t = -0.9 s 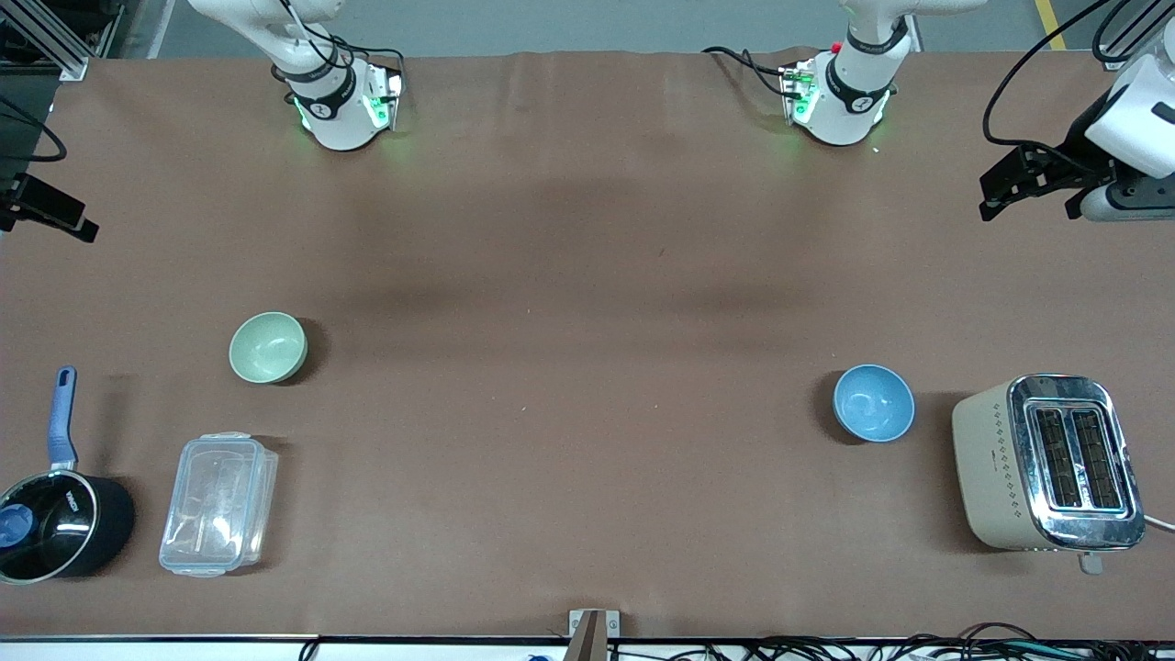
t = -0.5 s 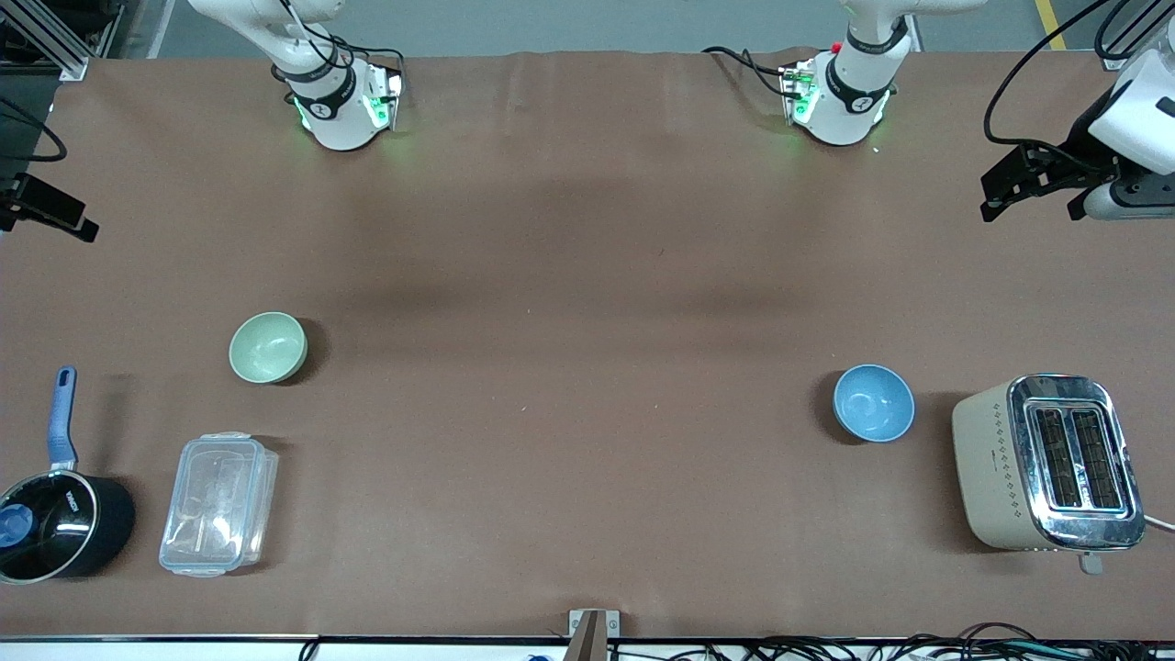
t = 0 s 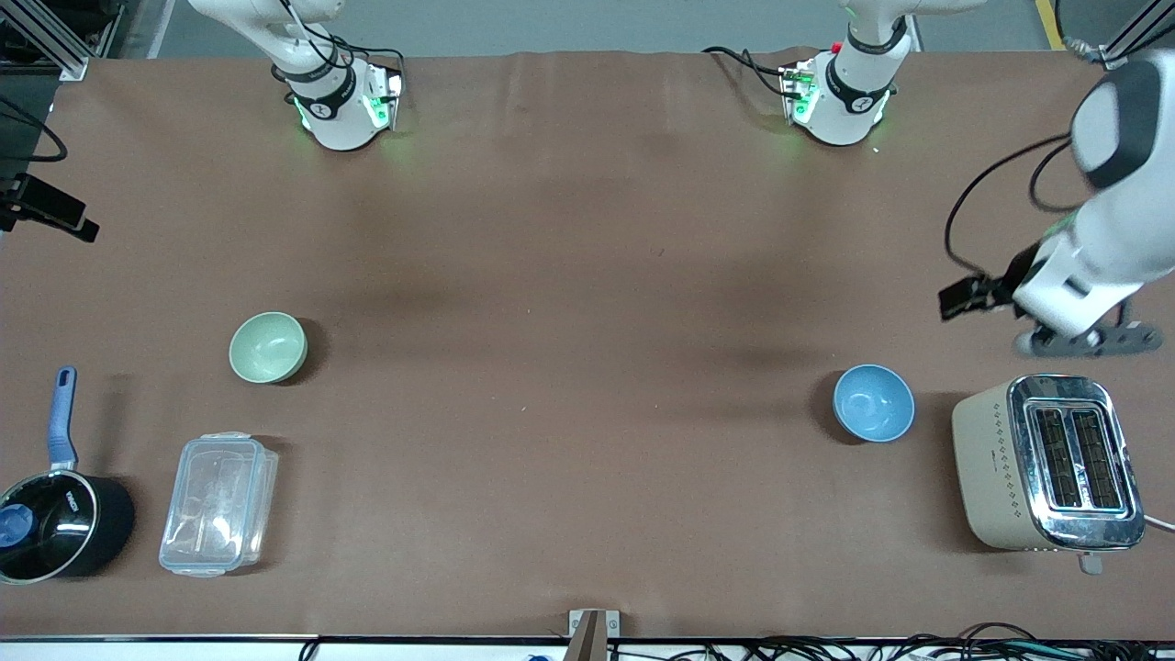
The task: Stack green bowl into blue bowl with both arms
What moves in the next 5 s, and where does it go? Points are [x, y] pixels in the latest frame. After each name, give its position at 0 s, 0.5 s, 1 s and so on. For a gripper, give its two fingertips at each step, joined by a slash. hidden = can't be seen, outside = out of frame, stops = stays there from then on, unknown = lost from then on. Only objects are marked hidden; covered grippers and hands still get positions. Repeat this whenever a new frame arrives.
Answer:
green bowl: [268, 347] [268, 347] [268, 347] [268, 347] [270, 347] [260, 339] [312, 326] [402, 312] [496, 315] [534, 321] [551, 308]
blue bowl: [874, 402] [874, 402] [874, 402] [872, 402] [836, 404] [653, 351] [593, 338] [554, 330] stops
robot's left gripper: [946, 315]/[1013, 313] [902, 384]/[956, 380] [888, 396]/[927, 394] [898, 399]/[908, 399] [869, 403]/[872, 403] [692, 346]/[695, 345] [587, 324]/[590, 324] [579, 351]/[610, 346] [793, 371]/[856, 354] [963, 314]/[1046, 312] [1019, 241]/[1104, 240]
robot's right gripper: [18, 225]/[93, 234] [93, 301]/[157, 304] [183, 335]/[236, 333] [218, 344]/[265, 342] [237, 348]/[259, 347] [225, 340]/[228, 340] [232, 329]/[235, 329] [363, 309]/[365, 310] [466, 308]/[469, 308] [501, 317]/[503, 317] [516, 302]/[519, 302]

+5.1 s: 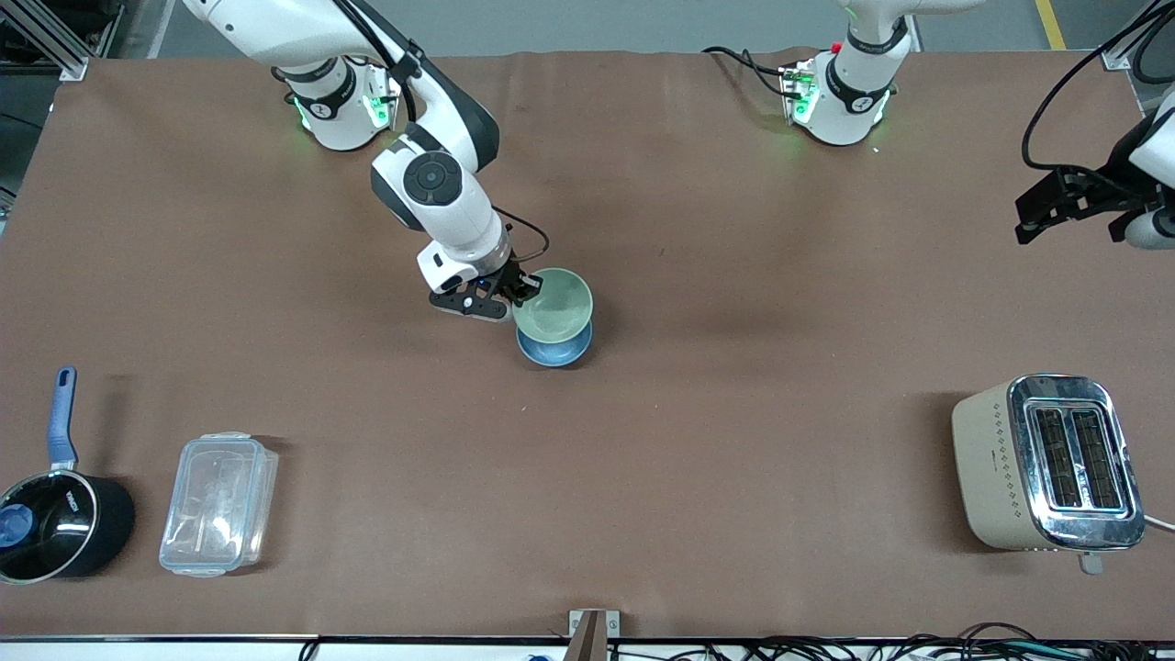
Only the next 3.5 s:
robot's left gripper: [1023, 237]/[1109, 235] [1012, 228]/[1096, 227] [986, 226]/[1066, 228] [978, 224]/[1058, 228] stops
robot's right gripper: [517, 301]/[519, 301] [519, 305]/[521, 306] [516, 310]/[519, 310] [518, 311]/[521, 312] [506, 314]/[529, 319] [401, 309]/[456, 324] [199, 288]/[261, 314] [20, 192]/[98, 213]

